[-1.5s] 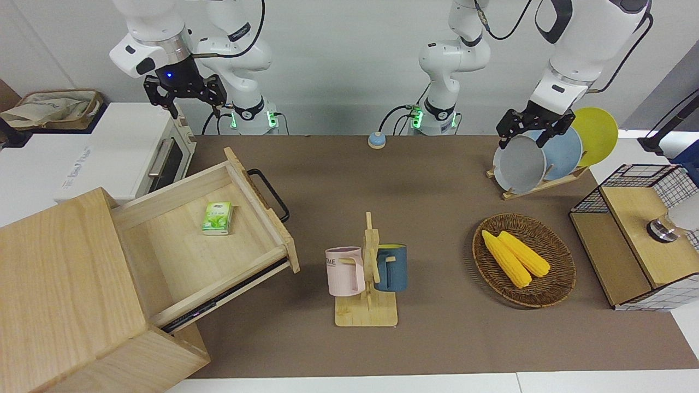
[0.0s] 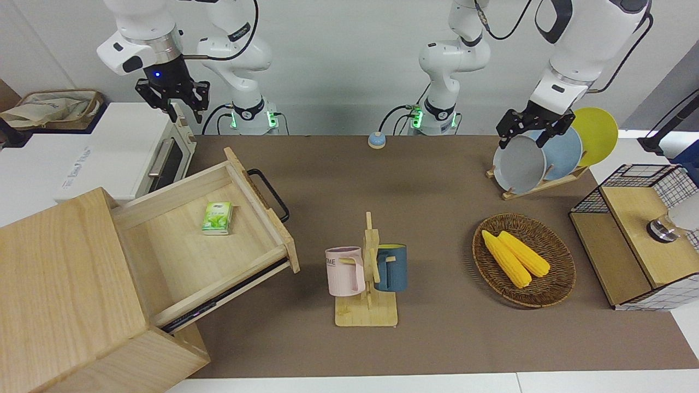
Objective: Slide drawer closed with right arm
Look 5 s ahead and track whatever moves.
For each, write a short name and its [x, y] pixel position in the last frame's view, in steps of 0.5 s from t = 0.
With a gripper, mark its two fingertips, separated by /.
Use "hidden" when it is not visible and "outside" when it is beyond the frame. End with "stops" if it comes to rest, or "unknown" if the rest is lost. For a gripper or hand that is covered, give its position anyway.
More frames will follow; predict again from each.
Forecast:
left gripper: [173, 119]/[200, 120] [191, 121]/[211, 119] [209, 123]/[222, 118] [228, 131]/[236, 124] [247, 150]/[257, 142] [266, 170]/[277, 160] [279, 183]/[291, 173] [282, 187]/[294, 176] [288, 190]/[300, 179] [289, 191]/[301, 180] [305, 186]/[318, 175]

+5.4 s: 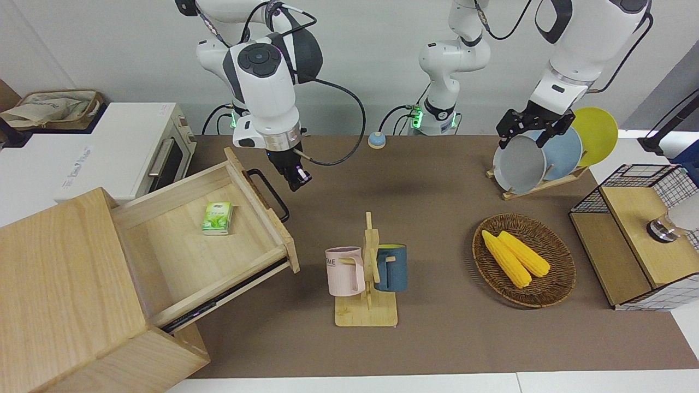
wooden drawer with black handle: [201, 235] [188, 241] [158, 257] [139, 267] [126, 273] [102, 285] [87, 294] stops
small green box: [217, 218] [203, 225] [174, 238] [153, 248] [140, 255] [118, 266] hidden hidden hidden hidden hidden
left gripper: [294, 190]/[308, 179] [267, 198]/[281, 187] [236, 209]/[248, 198] [216, 217]/[224, 207] [201, 220]/[208, 210] [172, 225]/[181, 216] [150, 224]/[159, 215] [146, 224]/[156, 215] [201, 211]/[207, 201] [218, 171]/[223, 162] [220, 153]/[227, 146]

